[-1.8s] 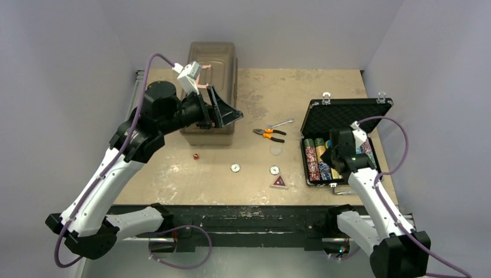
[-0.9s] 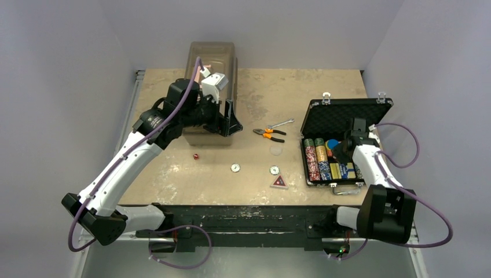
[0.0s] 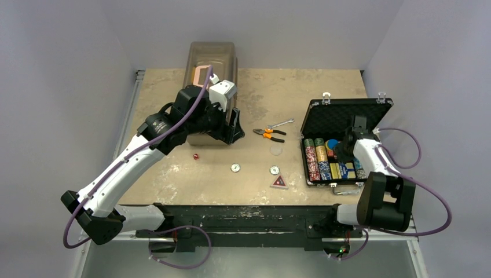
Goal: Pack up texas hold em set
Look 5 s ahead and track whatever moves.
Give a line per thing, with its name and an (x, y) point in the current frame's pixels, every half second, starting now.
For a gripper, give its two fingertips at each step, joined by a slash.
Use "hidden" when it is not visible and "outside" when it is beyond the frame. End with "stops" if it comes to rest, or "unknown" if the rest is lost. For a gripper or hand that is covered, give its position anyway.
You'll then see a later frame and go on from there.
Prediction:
robot's left gripper: (230, 125)/(244, 134) (229, 125)/(243, 133) (230, 126)/(244, 134) (230, 126)/(244, 134) (230, 126)/(244, 134) (230, 126)/(244, 134) (230, 126)/(244, 134) (227, 126)/(242, 134) (219, 126)/(236, 133) (194, 162)/(212, 161) (184, 176)/(198, 169)
robot's right gripper: (335, 156)/(336, 157) (333, 157)/(334, 161) (334, 156)/(337, 161) (334, 159)/(334, 159) (330, 160)/(330, 160) (332, 160)/(332, 160) (331, 159)/(332, 160) (327, 148)/(329, 150) (293, 153)/(305, 156) (277, 159)/(292, 156) (275, 161)/(290, 157)

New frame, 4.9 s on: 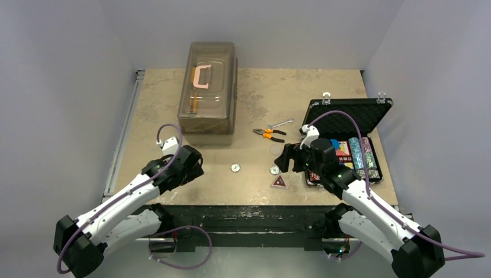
red die: hidden hidden hidden hidden hidden hidden hidden (246, 164) (258, 164) (258, 167) hidden
robot's left gripper: (183, 179)/(198, 171) (190, 163)/(203, 157) (193, 156)/(201, 153) (194, 154)/(199, 152) (195, 157)/(200, 154) (196, 157)/(198, 155) (207, 159)/(209, 158) (245, 162)/(247, 162) (258, 164)/(258, 162) (258, 167)/(259, 166) (261, 172)/(261, 170)
robot's right gripper: (275, 161)/(290, 157) (275, 160)/(290, 156) (276, 160)/(291, 156) (276, 160)/(291, 156) (276, 159)/(291, 156) (276, 159)/(291, 156) (276, 159)/(291, 156) (266, 168)/(280, 163) (266, 173)/(272, 163) (261, 172)/(267, 163) (258, 172)/(264, 165)

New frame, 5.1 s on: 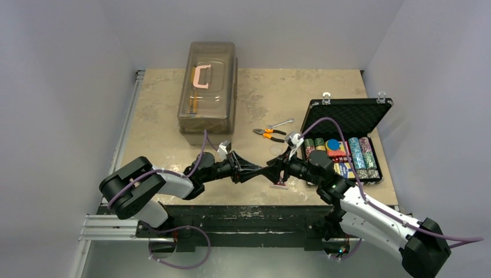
robot's left gripper: (261, 172)/(261, 170) (261, 171)/(261, 169) (261, 169)/(261, 167) (257, 173)/(259, 161) (220, 135)/(236, 132) (210, 110)/(231, 118) (204, 114)/(225, 124) stops
robot's right gripper: (259, 170)/(265, 164) (259, 170)/(263, 166) (260, 169)/(261, 168) (264, 167)/(265, 167) (302, 151)/(303, 151) (333, 160)/(334, 161) (327, 159)/(328, 161) stops

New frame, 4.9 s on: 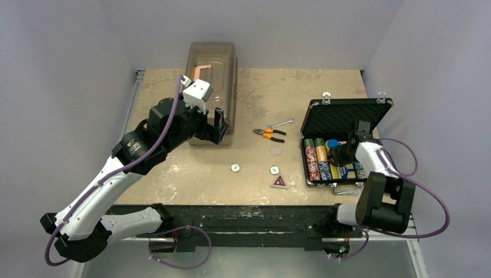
red triangular all-in button: (279, 182) (279, 182) (279, 182) (279, 182) (279, 182) (279, 182) (279, 182) (279, 181) (279, 171) hidden (343, 169)
robot's left gripper: (207, 114)/(229, 124) (211, 116)/(232, 126) (216, 118)/(237, 128) (219, 121)/(239, 131) stops
robot's right gripper: (329, 157)/(330, 162) (331, 144)/(340, 156) (298, 144)/(317, 150) (270, 173)/(290, 170) (269, 187)/(289, 181) (267, 189)/(286, 182) (269, 186)/(284, 181) (270, 185)/(282, 181) (275, 168)/(288, 166) (333, 149)/(343, 158) (337, 159)/(344, 171)

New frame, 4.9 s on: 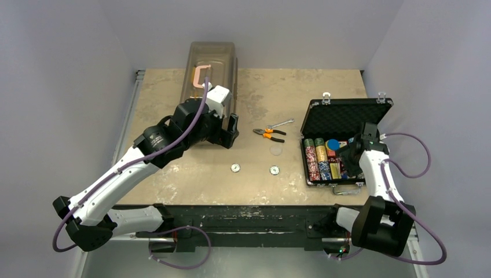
robot's right gripper: (338, 159)/(344, 171) (338, 164)/(342, 176) (339, 159)/(346, 180) (342, 147)/(343, 149) (344, 140)/(346, 144) (336, 138)/(339, 143) (342, 131)/(350, 141) (270, 149)/(291, 148) (260, 154)/(280, 152) (267, 150)/(283, 149) (270, 149)/(280, 149)

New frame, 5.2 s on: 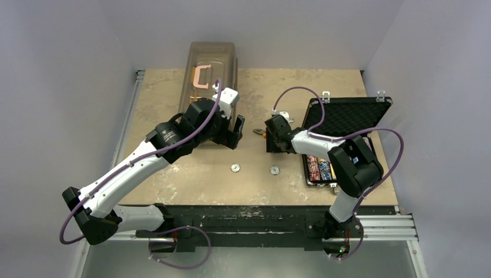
robot's left gripper: (221, 125)/(241, 135) (221, 125)/(241, 135) (221, 125)/(241, 135) (222, 126)/(242, 137) (223, 127)/(242, 138) (223, 126)/(243, 138) (223, 126)/(243, 138) (223, 126)/(243, 138) (223, 126)/(243, 138) (224, 137)/(244, 147) (217, 173)/(236, 175)
robot's right gripper: (270, 149)/(279, 148) (271, 148)/(279, 148) (277, 150)/(286, 150) (303, 144)/(312, 146) (338, 150)/(345, 156) (341, 148)/(347, 155) (340, 145)/(347, 152) (339, 142)/(349, 152) (300, 143)/(321, 148) (265, 174)/(283, 169) (265, 174)/(280, 171)

